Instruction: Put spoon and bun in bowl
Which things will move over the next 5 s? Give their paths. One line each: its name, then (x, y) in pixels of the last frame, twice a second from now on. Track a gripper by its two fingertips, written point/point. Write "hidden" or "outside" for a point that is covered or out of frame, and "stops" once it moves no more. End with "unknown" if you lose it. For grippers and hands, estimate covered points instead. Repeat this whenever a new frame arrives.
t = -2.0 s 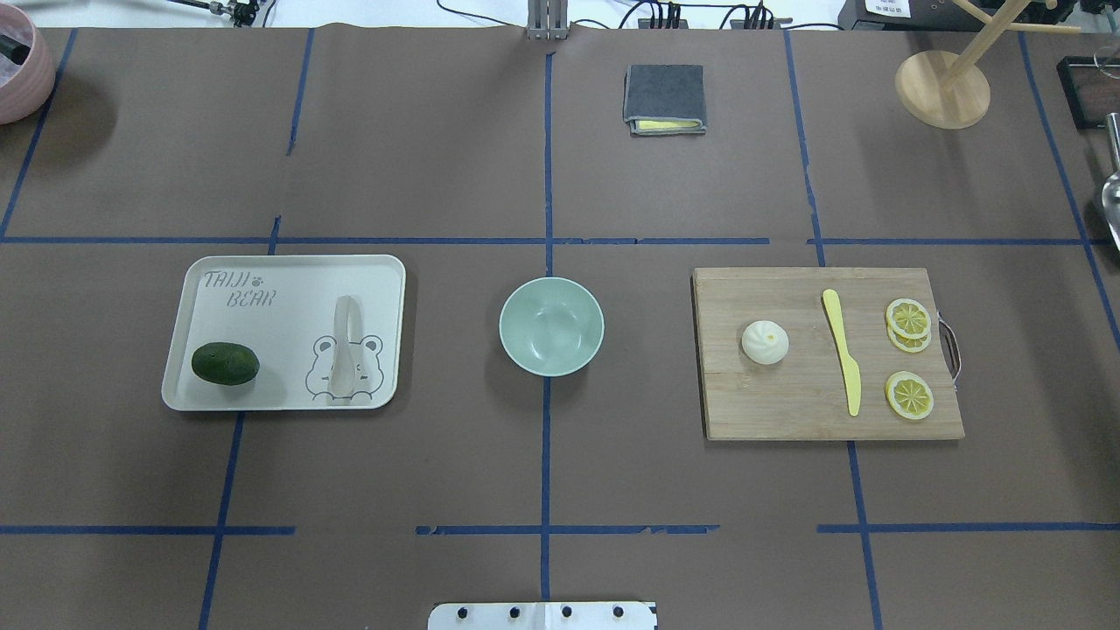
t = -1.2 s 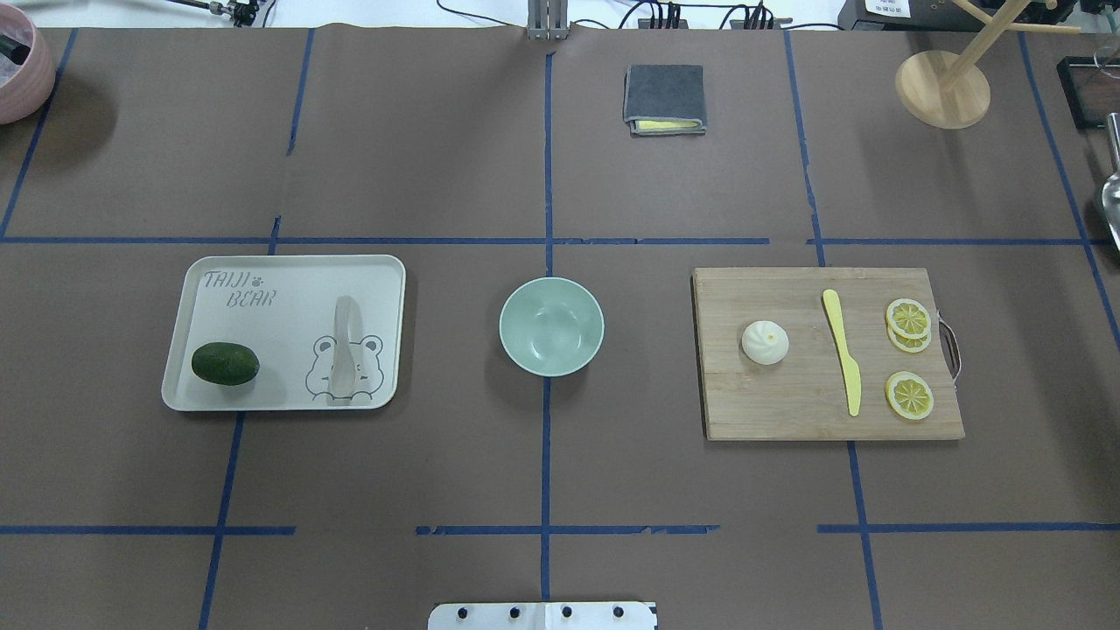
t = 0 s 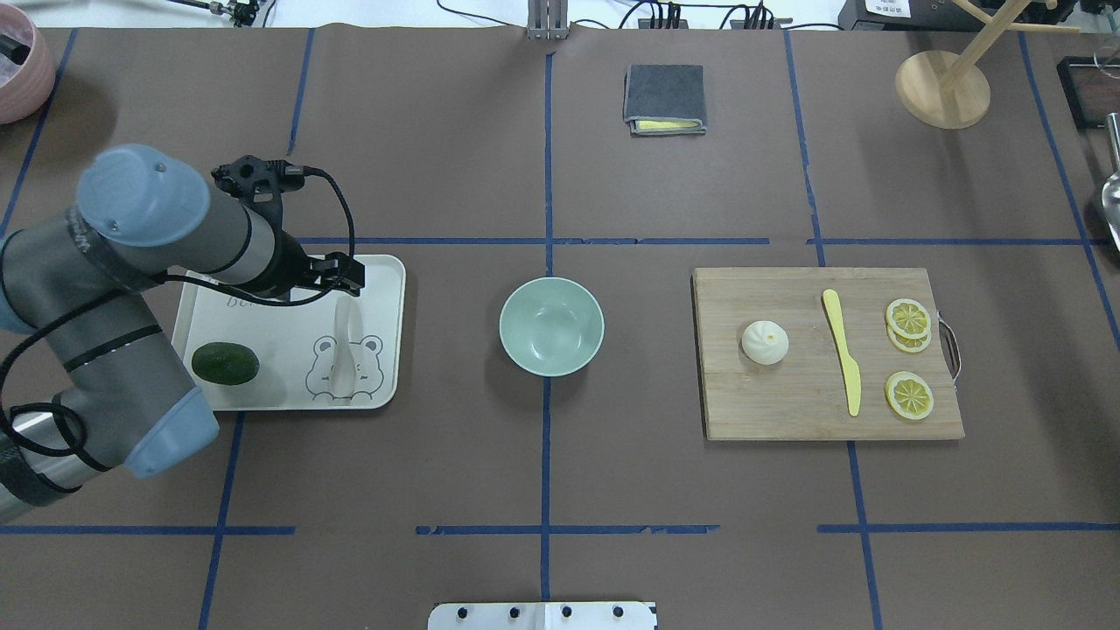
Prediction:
white ceramic spoon: (345, 350) (345, 350) (345, 350) (344, 346) (330, 317) (350, 282) (416, 279) (477, 292) (505, 296) (516, 300) (522, 303)
robot's left gripper: (292, 296)/(356, 292) (323, 339)/(378, 336) (324, 344)/(371, 341) (341, 338)/(357, 337) (328, 303)/(340, 302) (345, 264)/(357, 261) (409, 255)/(422, 251) (470, 275)/(482, 271) (500, 281)/(512, 276) (510, 285)/(521, 280) (512, 286)/(523, 281)
robot's right gripper: outside outside outside outside outside (973, 188)/(1038, 198) (858, 234)/(920, 245) (792, 271)/(854, 278) (753, 307)/(815, 310) (736, 325)/(798, 327) (747, 336)/(789, 337)

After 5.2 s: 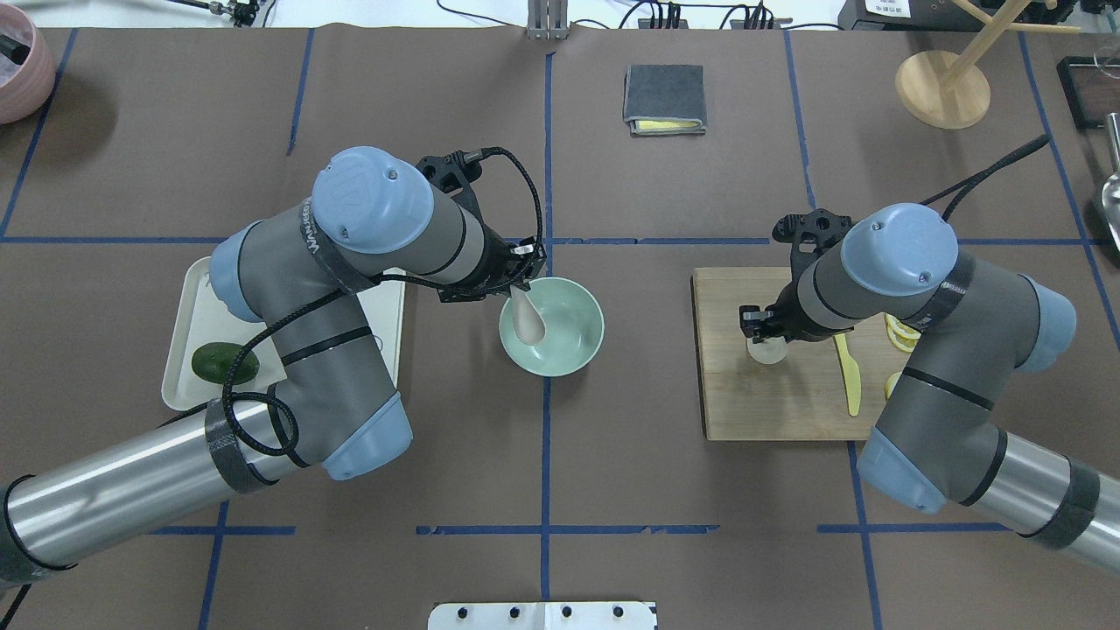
white ceramic spoon: (523, 304) (543, 321) (552, 317) (549, 306) (548, 314) (548, 317) (548, 317) (547, 318) (545, 319) (539, 319) (535, 318)
white steamed bun: (767, 343) (776, 327) (781, 319) (780, 318) (763, 311) (700, 302) (618, 306) (583, 317) (559, 327) stops
robot's left gripper: (513, 289)/(524, 284) (532, 306)/(543, 301) (549, 306)/(560, 301) (535, 281)/(545, 276) (514, 289)/(559, 267) (454, 261)/(518, 236) (324, 183)/(399, 174) (193, 122)/(273, 130) (144, 105)/(225, 119) (141, 105)/(223, 119) (130, 113)/(211, 127)
robot's right gripper: (753, 335)/(786, 336) (772, 320)/(782, 320) (777, 312)/(787, 313) (777, 311)/(784, 312) (765, 307)/(773, 307) (701, 292)/(709, 292) (615, 295)/(622, 295) (563, 315)/(571, 315) (533, 312)/(574, 314) (518, 308)/(587, 312) (534, 292)/(603, 298)

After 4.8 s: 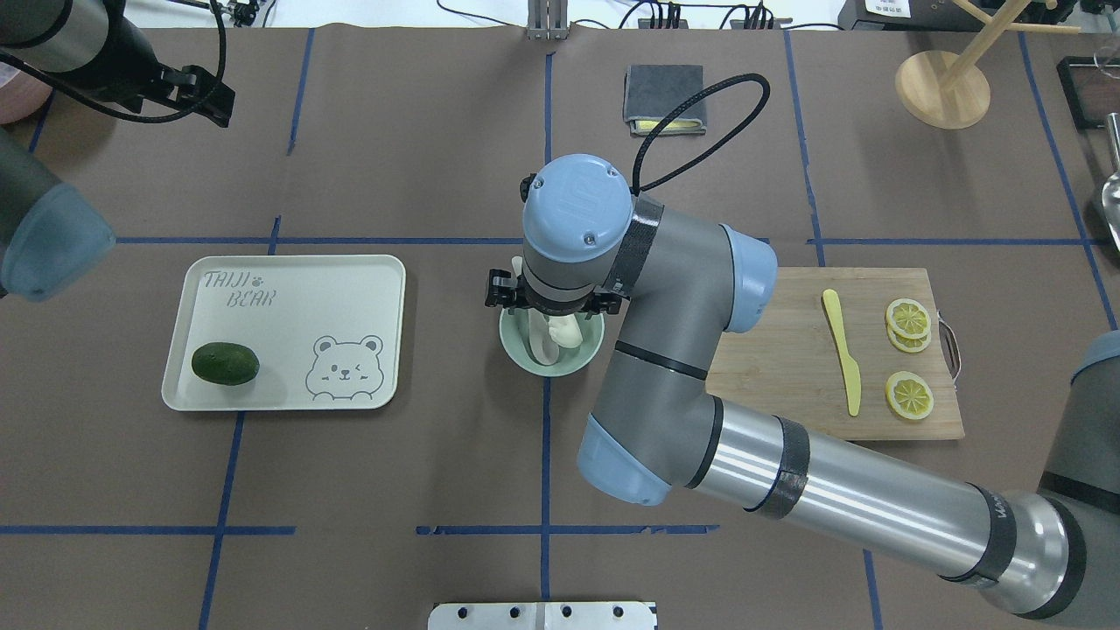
robot's left gripper: (139, 107)/(221, 121) (89, 110)/(170, 128) outside/(31, 132) outside outside outside outside stops
robot's right gripper: (518, 304)/(587, 309) (626, 259)/(697, 266) (861, 204)/(933, 203) (1089, 184)/outside outside outside outside outside outside outside outside

